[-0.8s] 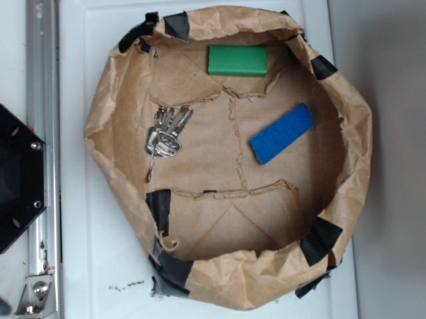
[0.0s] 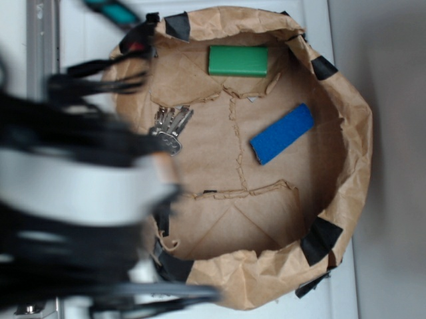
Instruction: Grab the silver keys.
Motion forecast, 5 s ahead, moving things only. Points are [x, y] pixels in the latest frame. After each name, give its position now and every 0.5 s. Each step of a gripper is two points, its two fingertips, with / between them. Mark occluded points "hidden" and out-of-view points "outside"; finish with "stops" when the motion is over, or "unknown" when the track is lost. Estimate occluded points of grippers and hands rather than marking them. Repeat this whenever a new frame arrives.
robot's right gripper: [114, 161]/[129, 256] [185, 142]/[226, 218] [145, 125]/[204, 174] [154, 117]/[212, 160] [164, 125]/[215, 169] [161, 137]/[207, 181] [117, 139]/[163, 182] [117, 137]/[161, 181] [117, 137]/[161, 181] [149, 156]/[192, 193] [175, 170]/[201, 191]

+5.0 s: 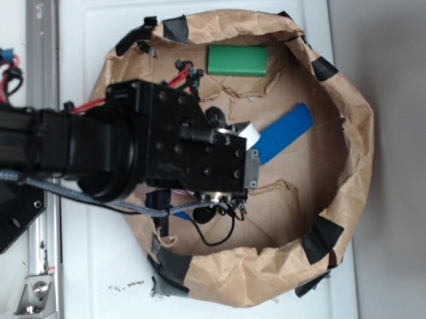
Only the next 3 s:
robot's right gripper: [175, 170]/[201, 191] [175, 175]/[186, 184] [168, 168]/[179, 178] [153, 156]/[167, 166] [146, 134]/[161, 147] [166, 167]/[179, 181] [214, 193]/[228, 208]

